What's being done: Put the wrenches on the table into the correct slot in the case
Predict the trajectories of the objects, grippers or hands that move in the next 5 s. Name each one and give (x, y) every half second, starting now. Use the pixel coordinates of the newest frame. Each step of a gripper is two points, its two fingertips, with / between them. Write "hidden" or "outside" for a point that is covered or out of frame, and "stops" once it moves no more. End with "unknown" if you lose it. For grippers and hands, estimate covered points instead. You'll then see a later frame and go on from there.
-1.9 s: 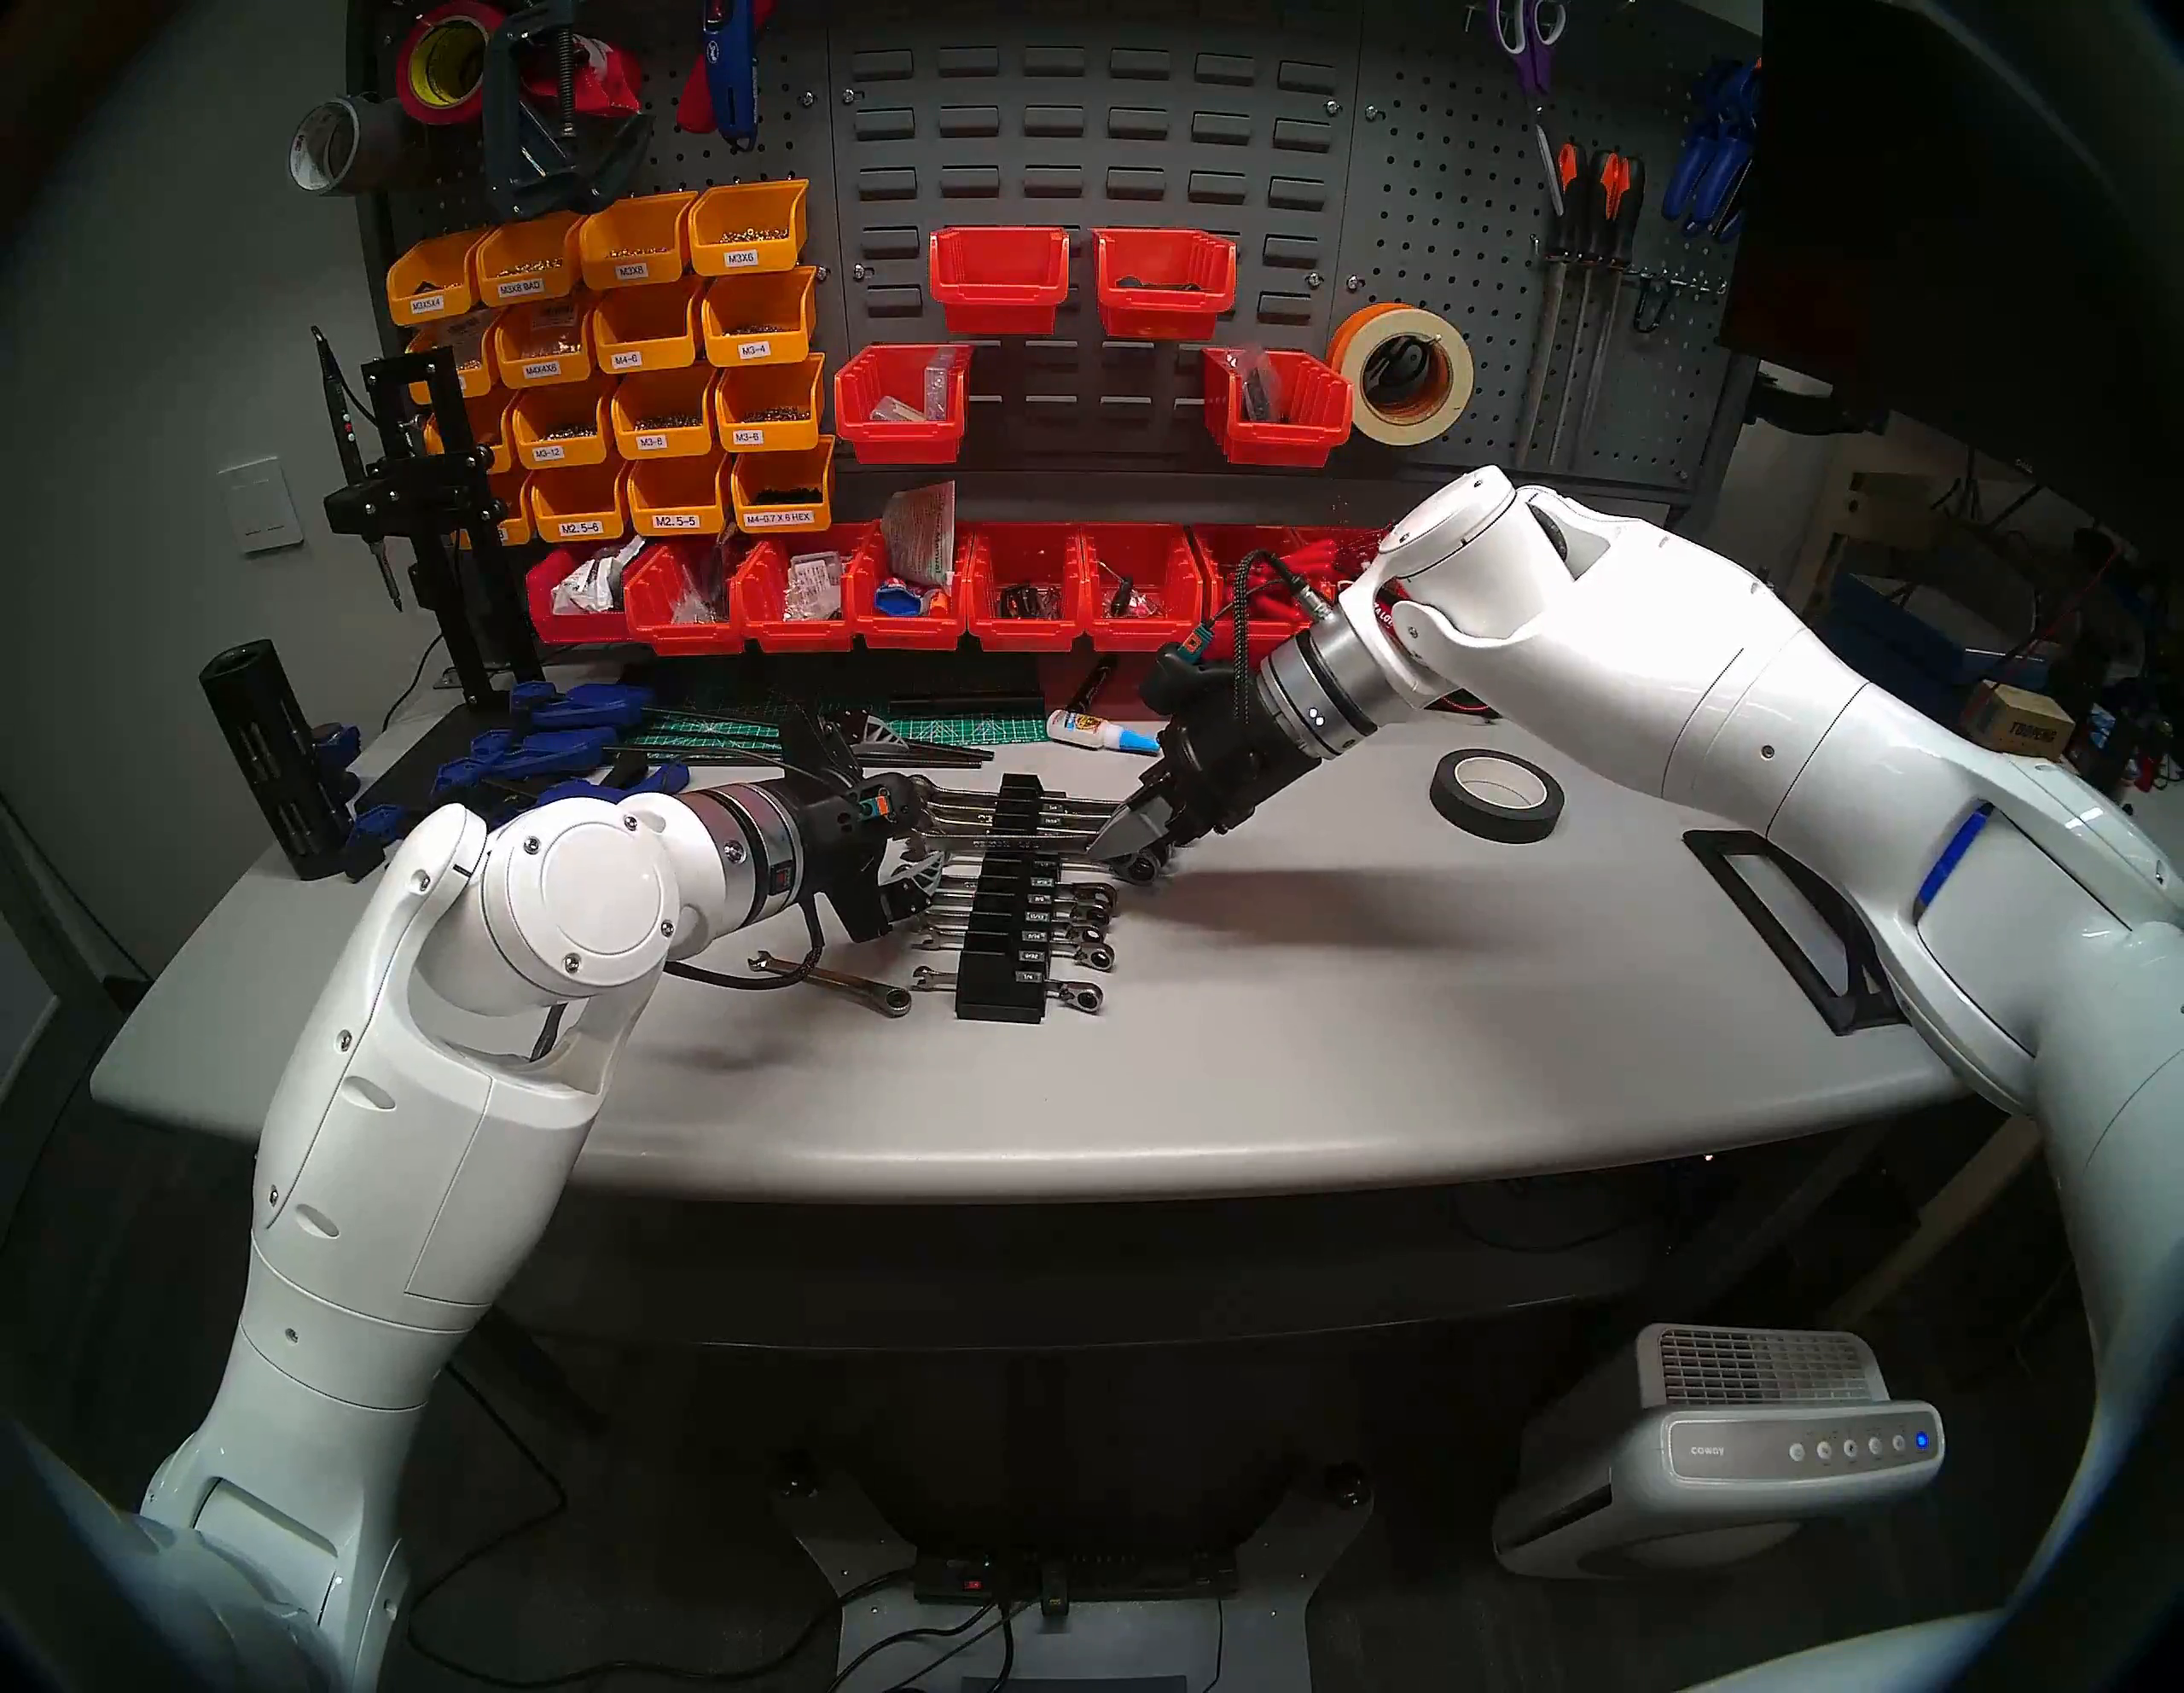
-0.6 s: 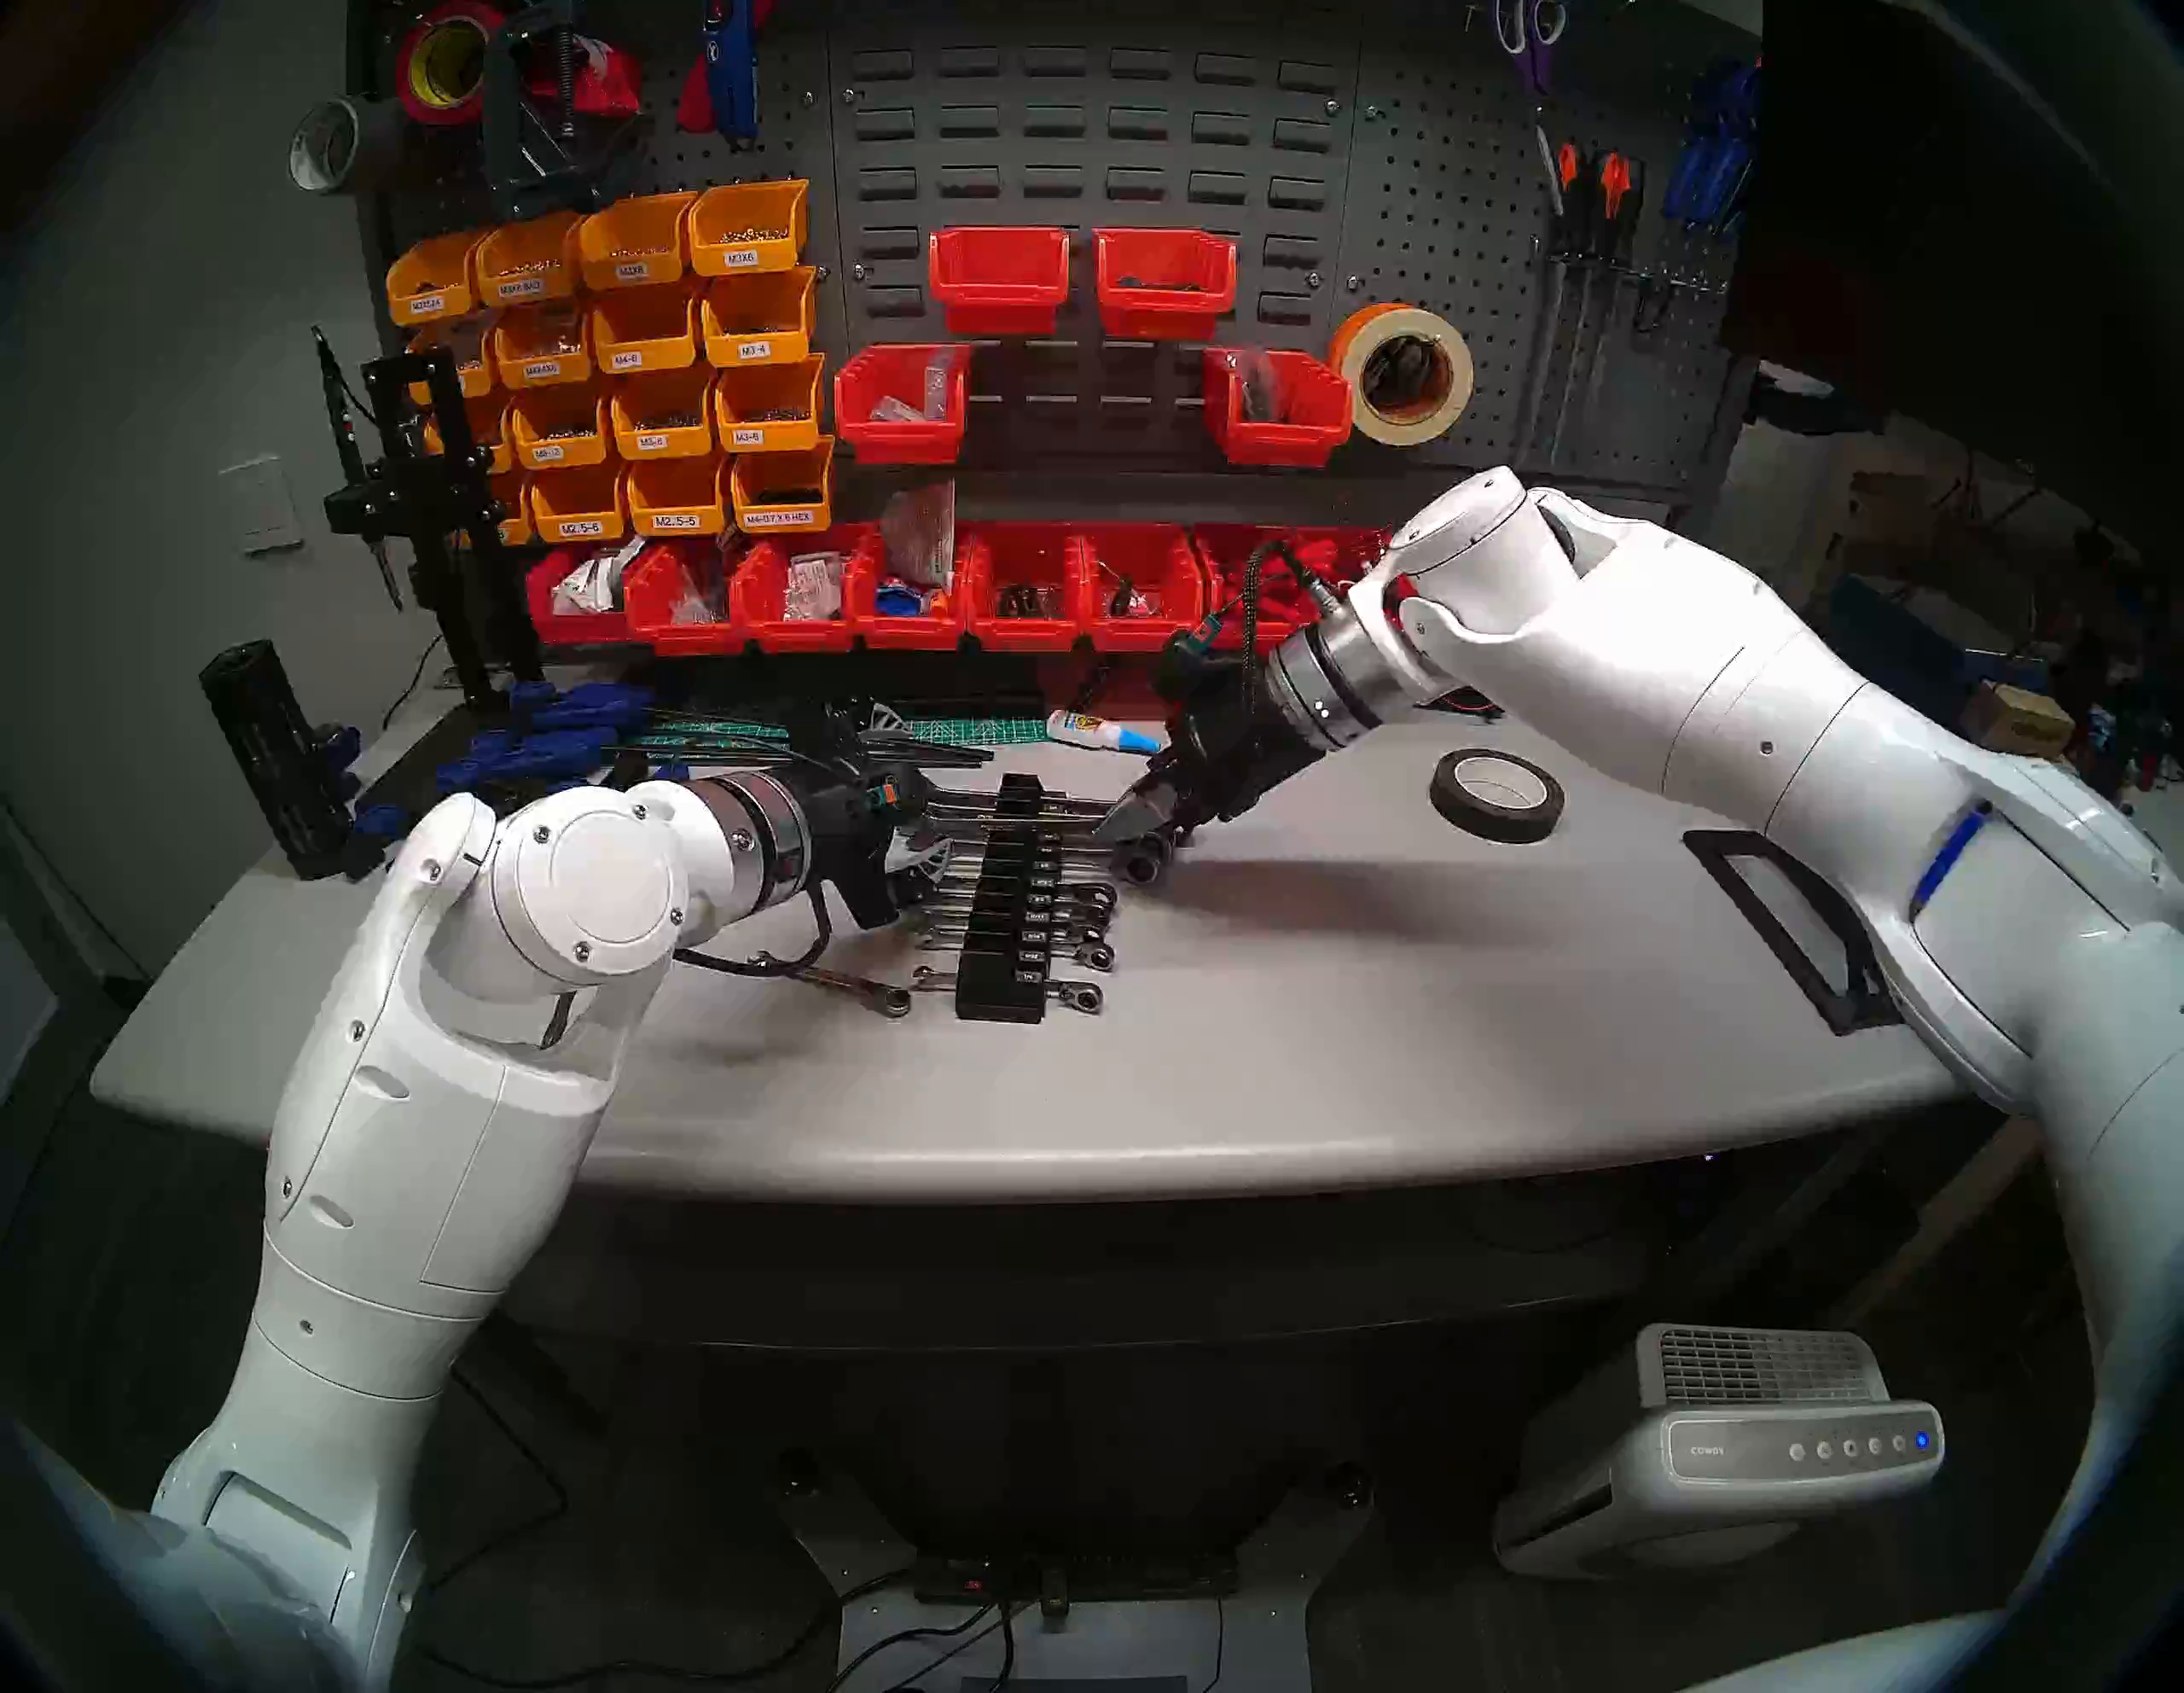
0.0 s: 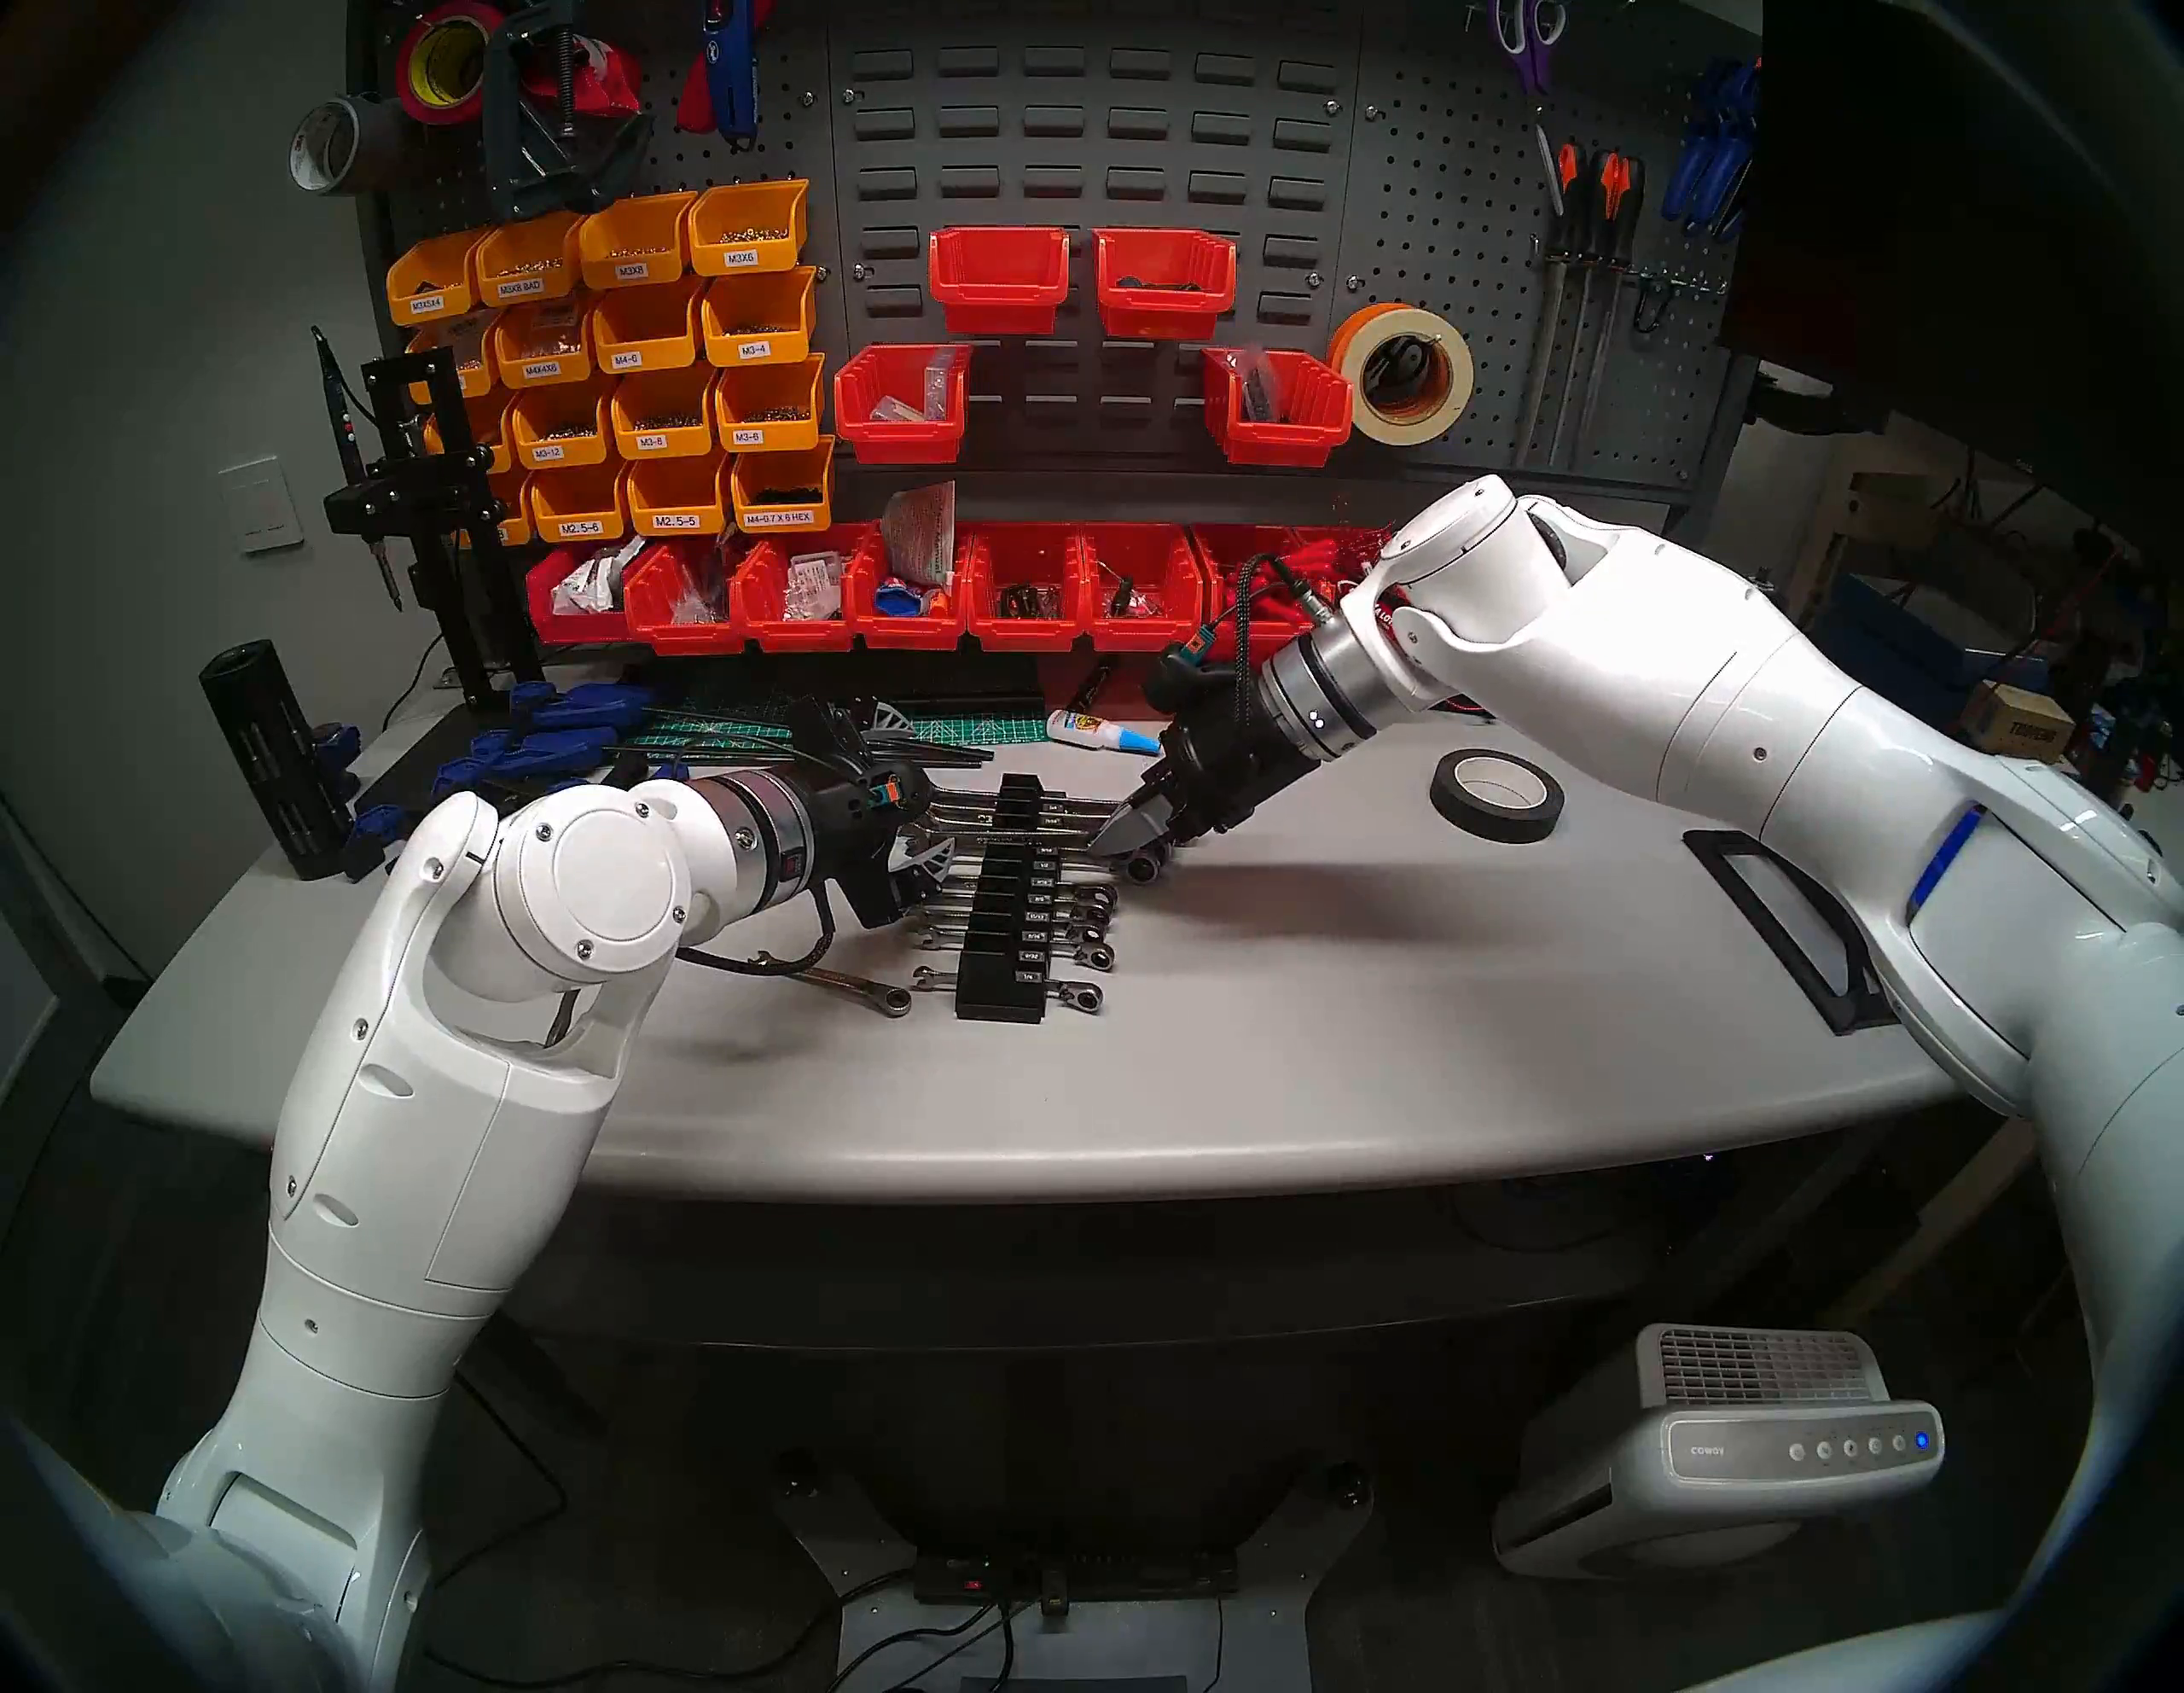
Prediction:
robot's left gripper: (888, 738)/(924, 848) (890, 737)/(926, 847) (889, 729)/(927, 841) (897, 708)/(939, 822) (888, 688)/(938, 801) (854, 614)/(929, 720) (811, 574)/(910, 659) (797, 556)/(905, 629) (781, 552)/(891, 616) (776, 531)/(888, 593) (783, 509)/(899, 570)
robot's right gripper: (1142, 824)/(1142, 826) (1145, 835)/(1144, 836) (1142, 842)/(1142, 843) (1147, 837)/(1140, 852) (1152, 813)/(1140, 840) (1156, 750)/(1136, 809) (1189, 743)/(1170, 813) (1205, 738)/(1179, 815) (1164, 747)/(1133, 822) (1062, 800)/(1036, 882) (970, 809)/(947, 900)

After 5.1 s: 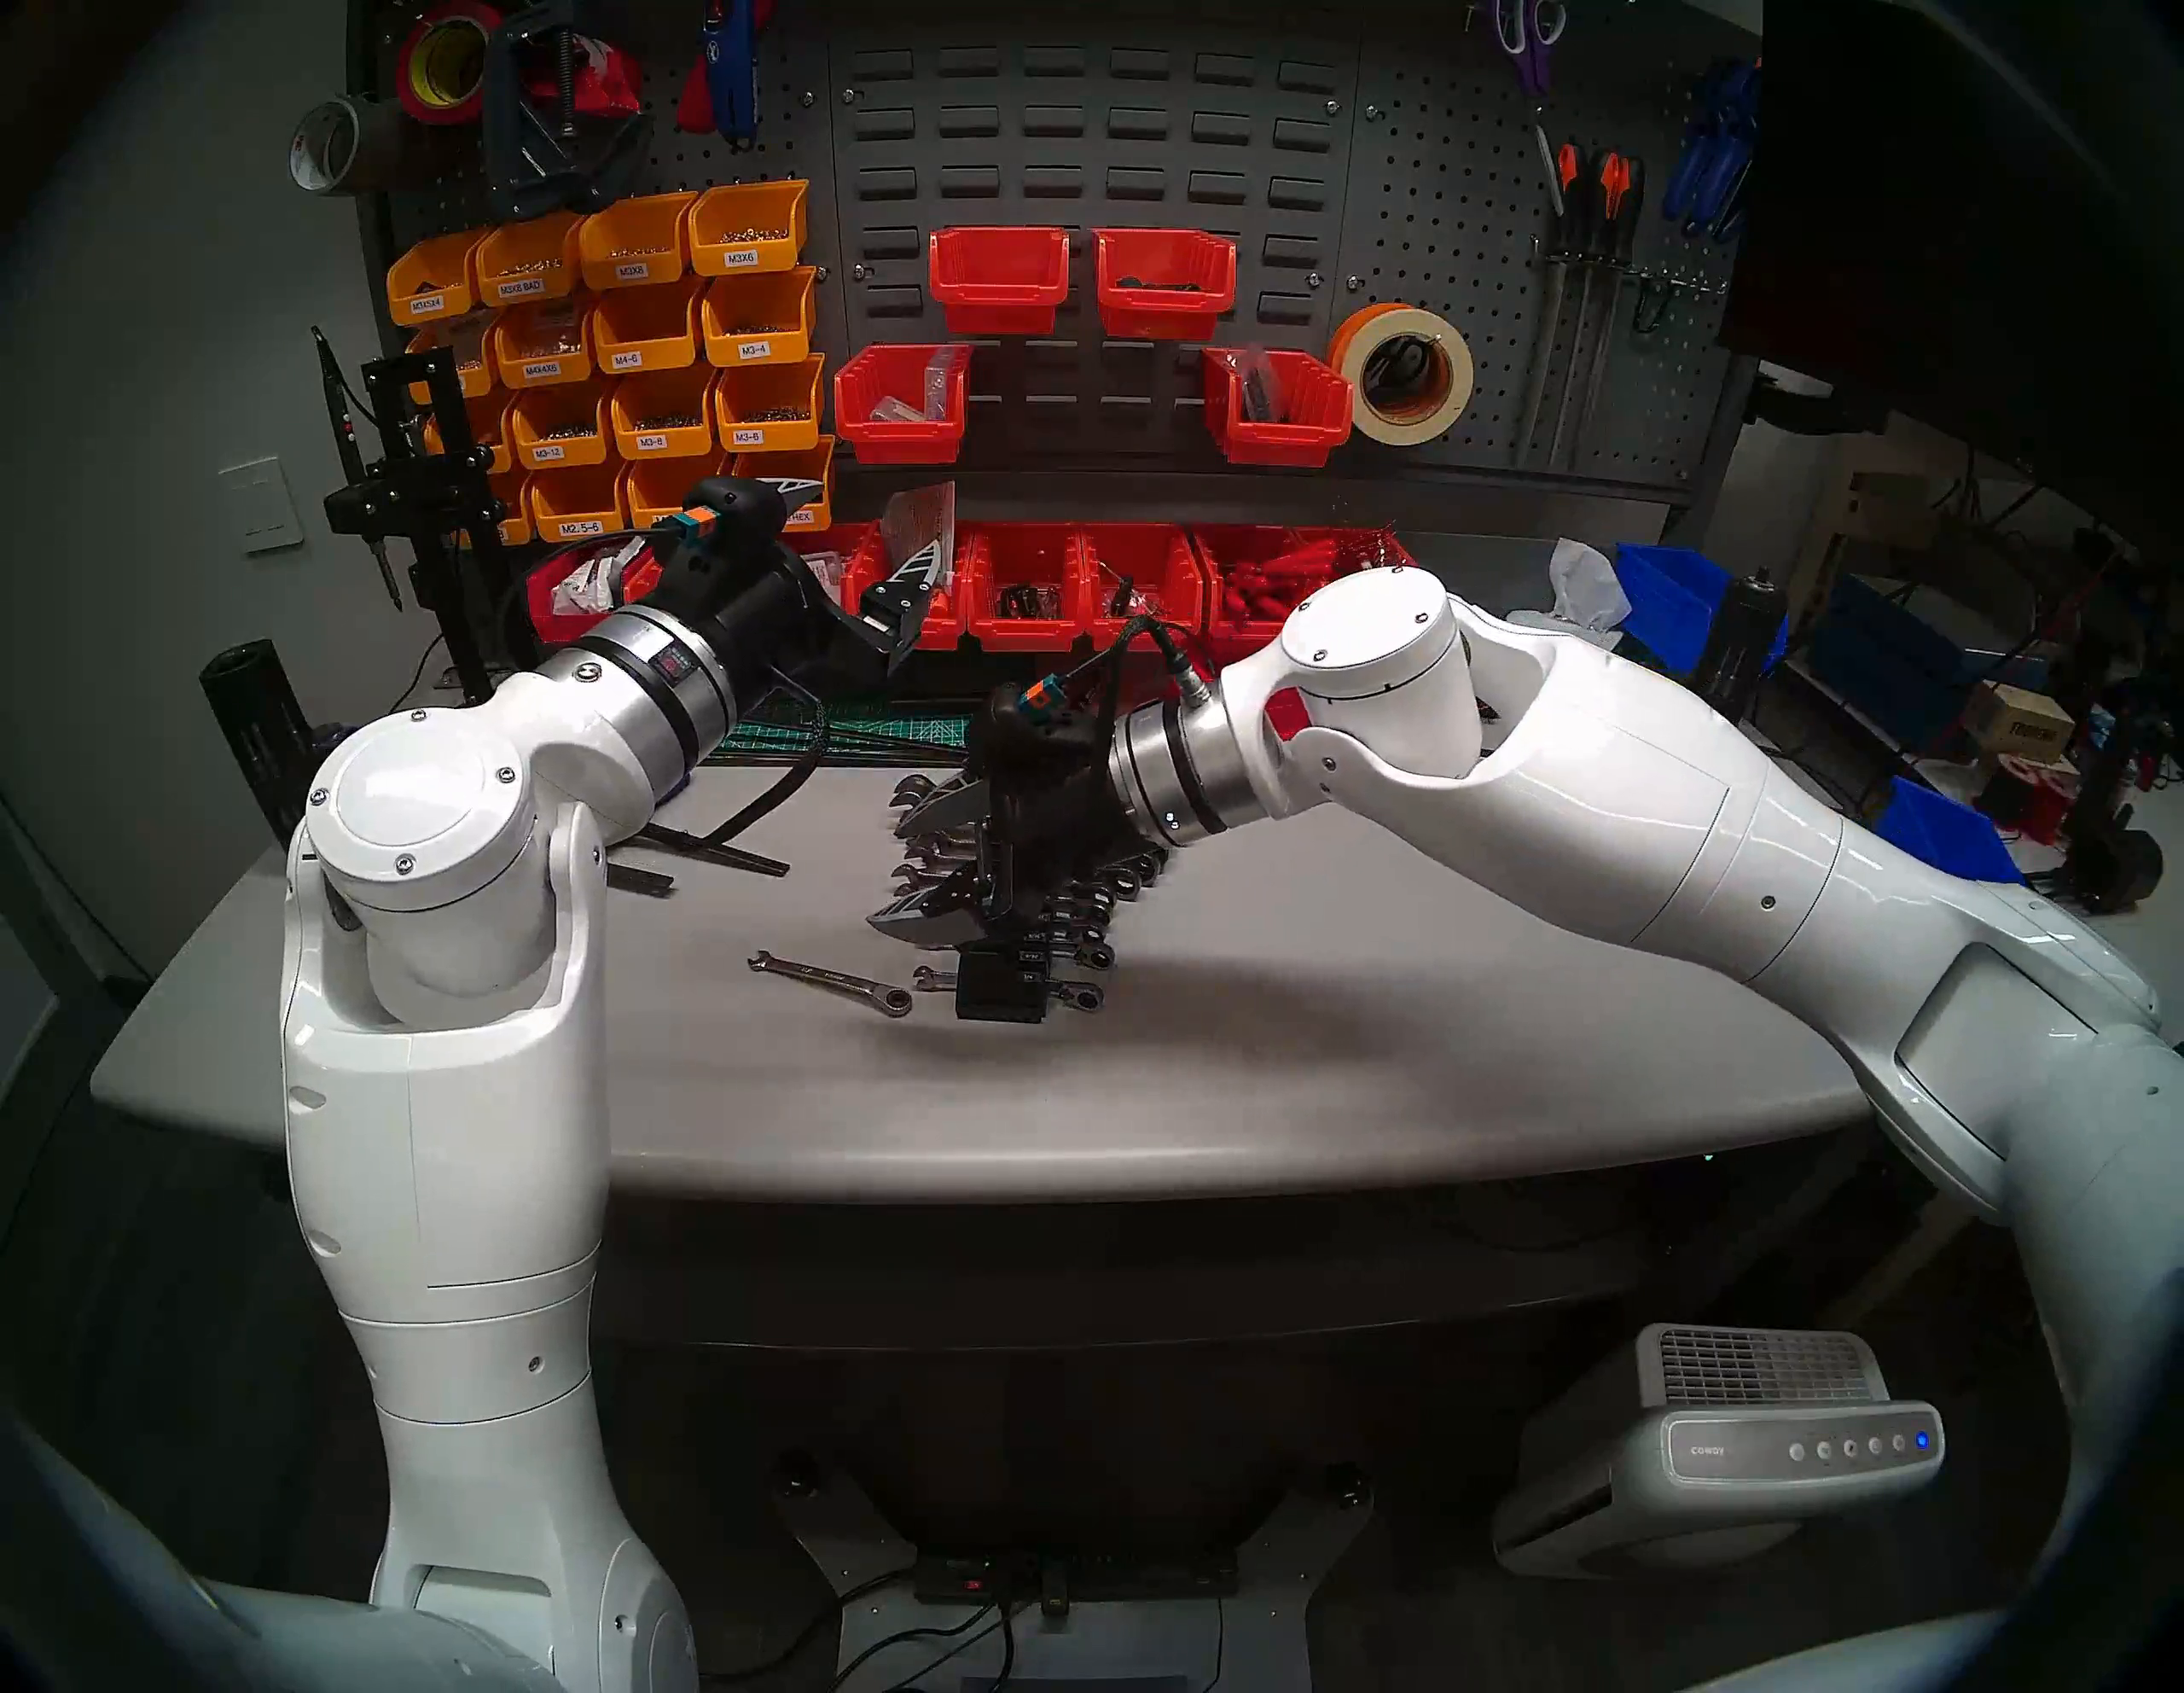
small silver wrench: (829, 983) (829, 983) (829, 983) (829, 983) (829, 983) (814, 985) (797, 979) (788, 941) (865, 905) (960, 894) (1010, 911)
robot's left gripper: (784, 509)/(900, 570) (765, 515)/(880, 576) (765, 516)/(880, 579) (760, 513)/(874, 578) (756, 512)/(870, 578) (750, 508)/(865, 574) (751, 507)/(866, 574) (741, 498)/(857, 563) (739, 495)/(855, 558) (756, 502)/(871, 565) (762, 507)/(876, 569)
robot's right gripper: (956, 819)/(934, 911) (918, 878)/(897, 953) (901, 930)/(888, 982) (890, 935)/(876, 990) (883, 932)/(870, 984) (871, 950)/(866, 983) (864, 957)/(863, 966) (856, 919)/(855, 922) (950, 881)/(950, 883) (1039, 877)/(1039, 879) (1078, 894)/(1078, 896)

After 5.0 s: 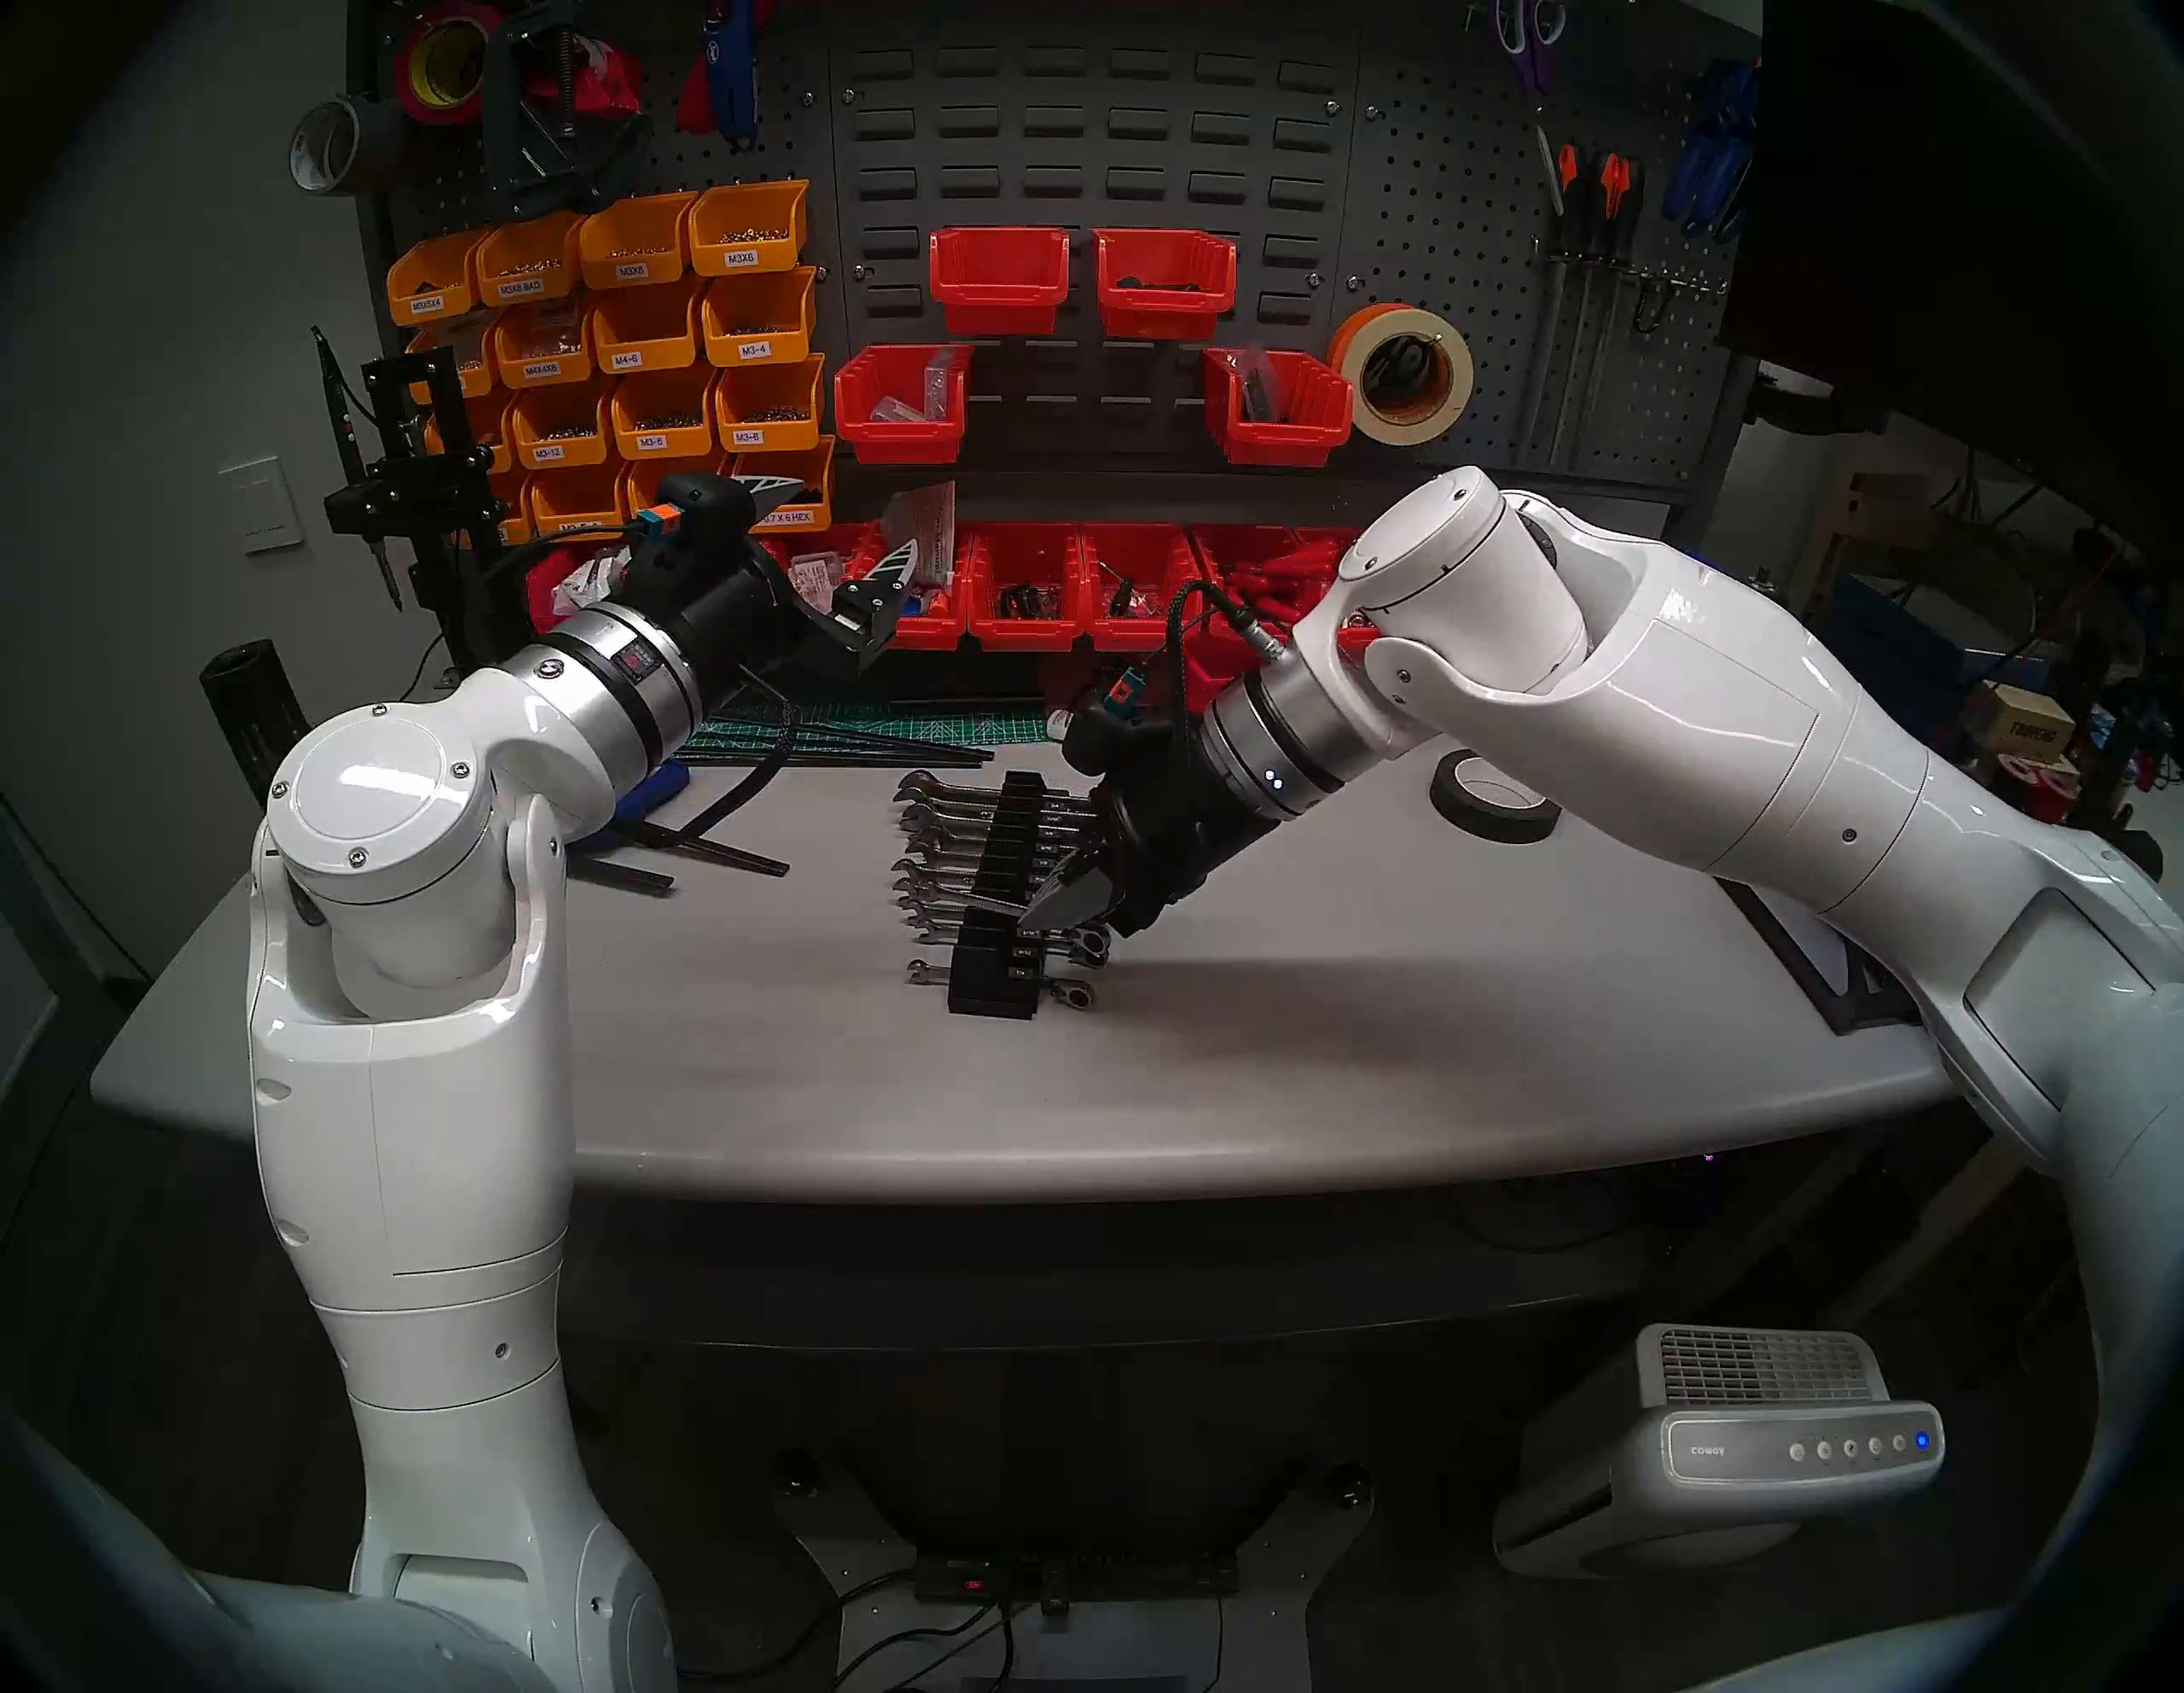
small silver wrench: (1010, 911) (1014, 908) (1004, 913) (998, 925) (998, 938) (1000, 945) stops
robot's left gripper: (762, 507)/(876, 569) (754, 509)/(868, 571) (736, 513)/(849, 573) (725, 515)/(838, 574) (724, 516)/(837, 576) (728, 520)/(839, 579) (722, 522)/(833, 579) (720, 520)/(831, 577) stops

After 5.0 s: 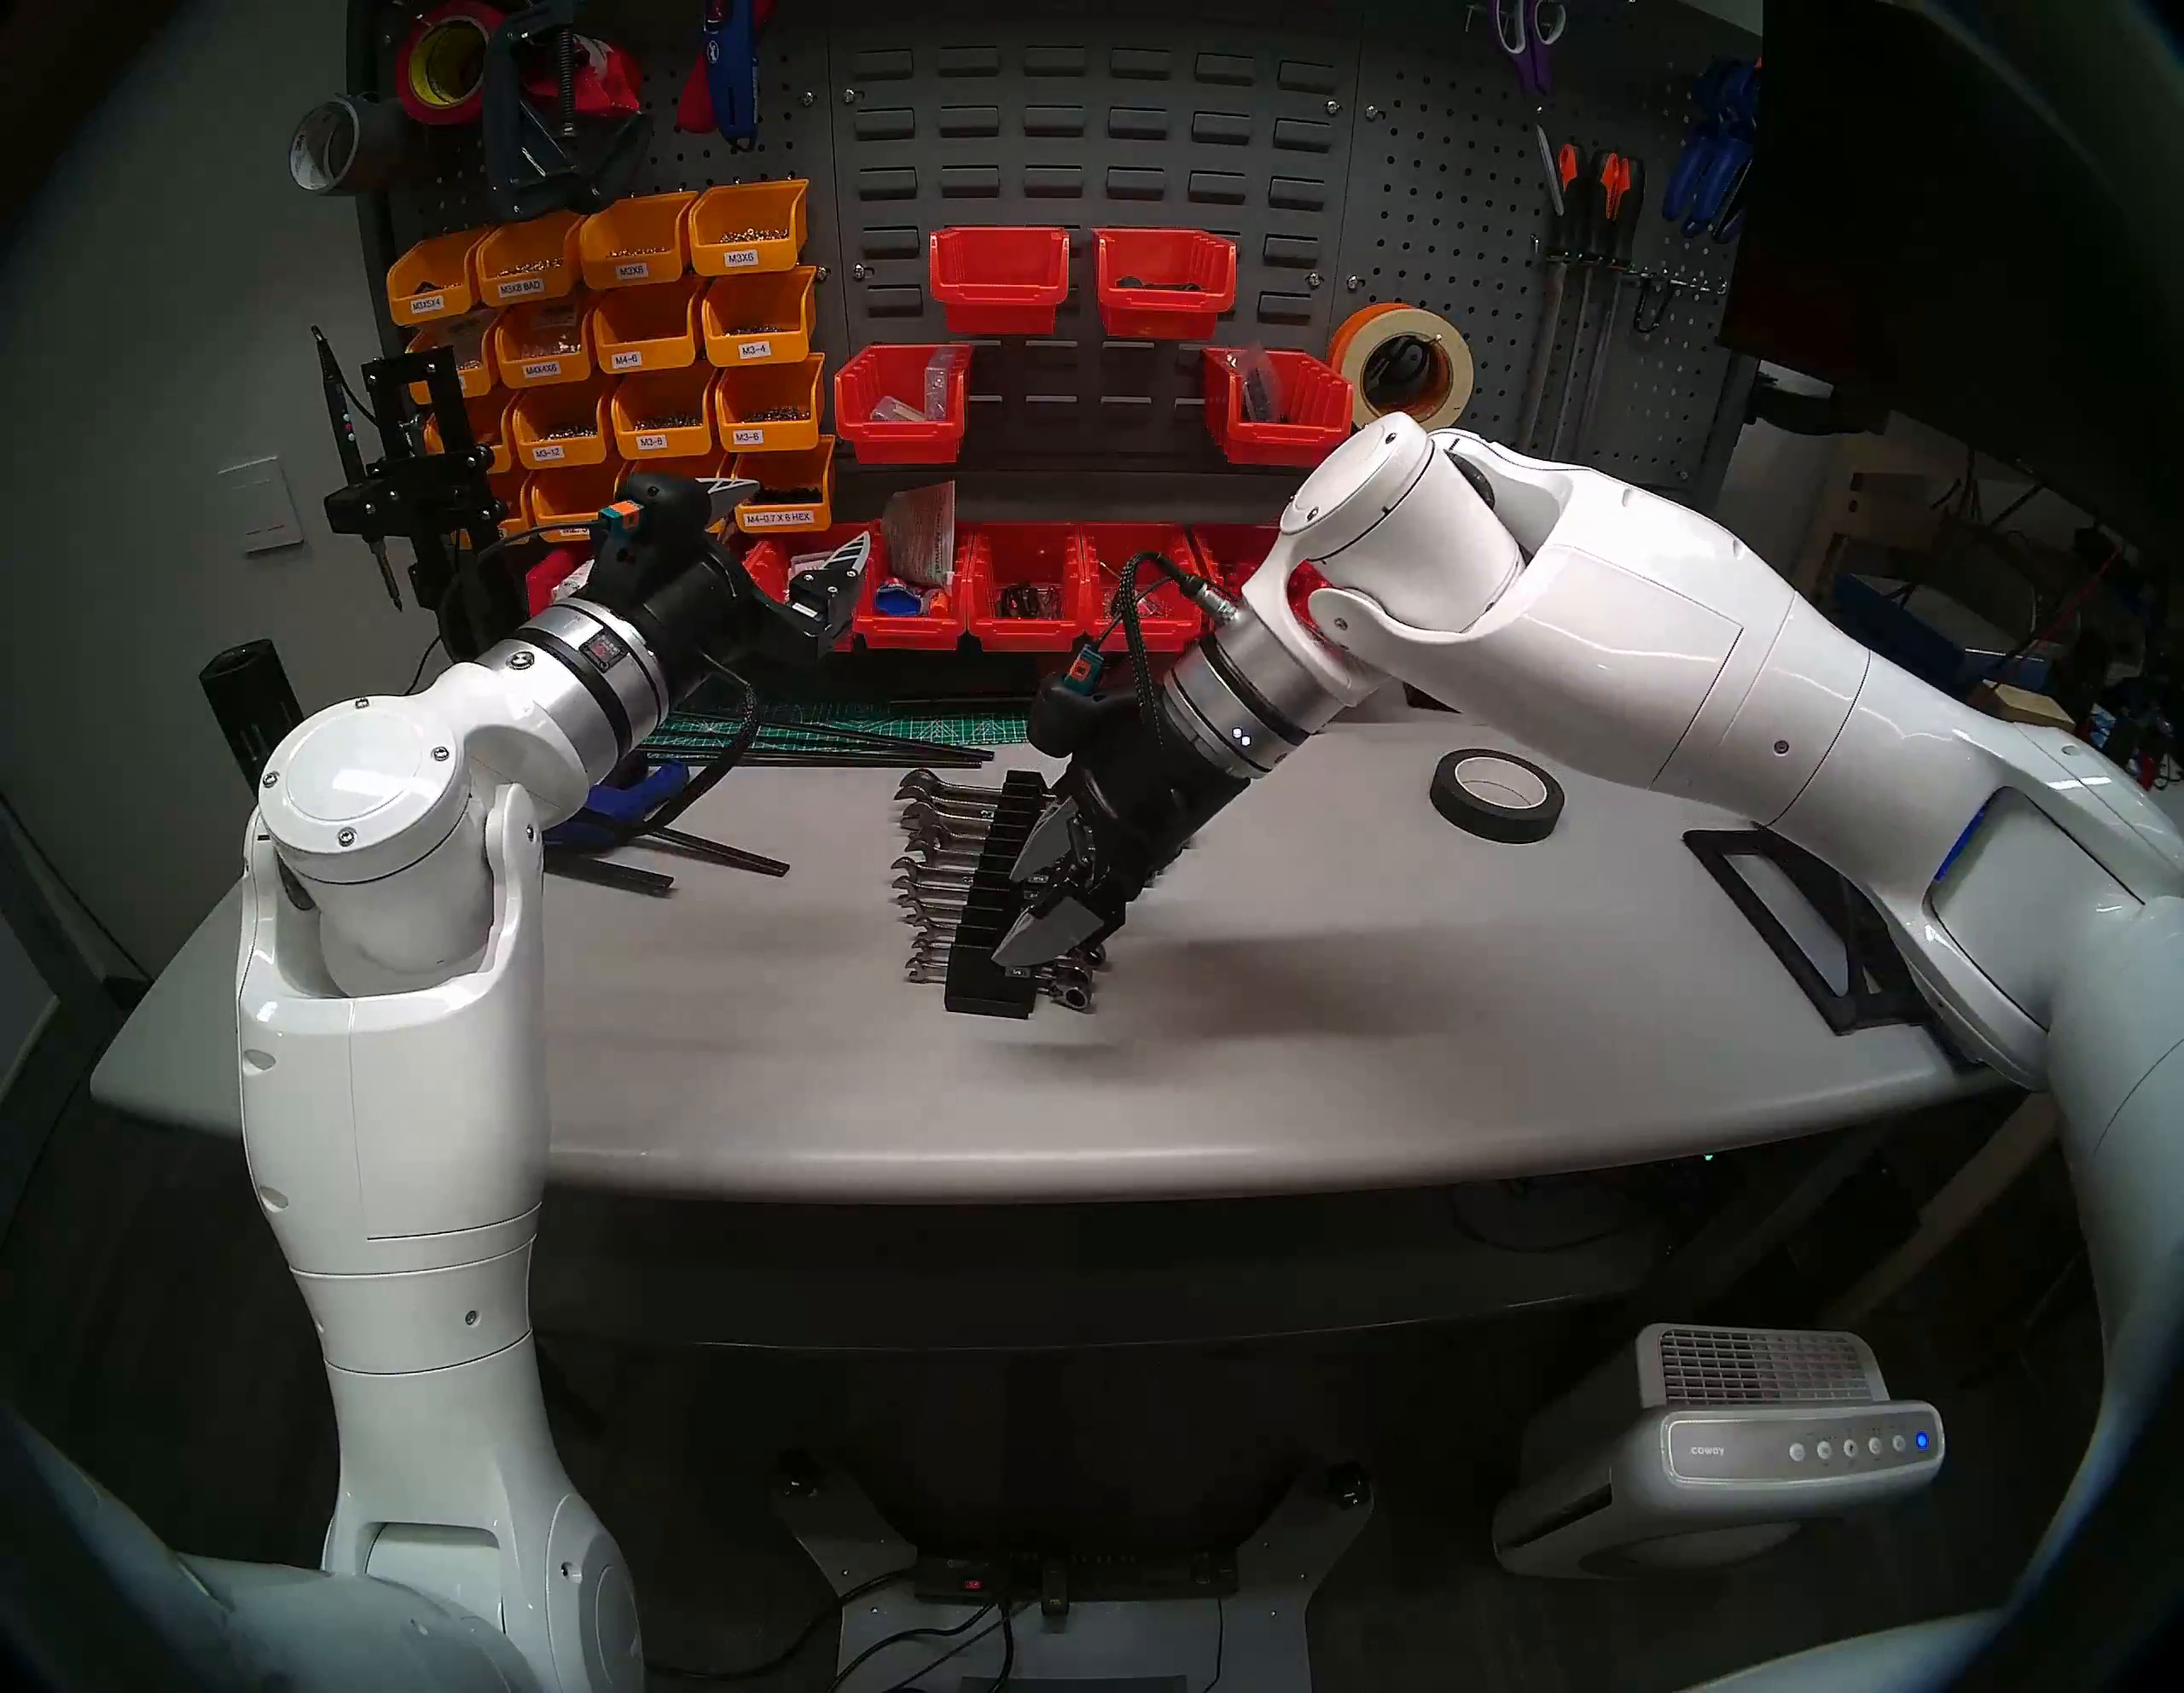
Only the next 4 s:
robot's left gripper: (718, 508)/(830, 562) (682, 487)/(799, 517) (655, 506)/(771, 515) (616, 526)/(728, 517) (618, 546)/(728, 532) (644, 572)/(752, 562) stops
robot's right gripper: (1060, 863)/(1054, 907) (1121, 764)/(1102, 839) (1190, 725)/(1161, 798) (1259, 712)/(1215, 780) (1286, 717)/(1233, 778) (1305, 680)/(1237, 727) (1334, 651)/(1257, 685) (1368, 625)/(1285, 658) (1383, 616)/(1298, 649)

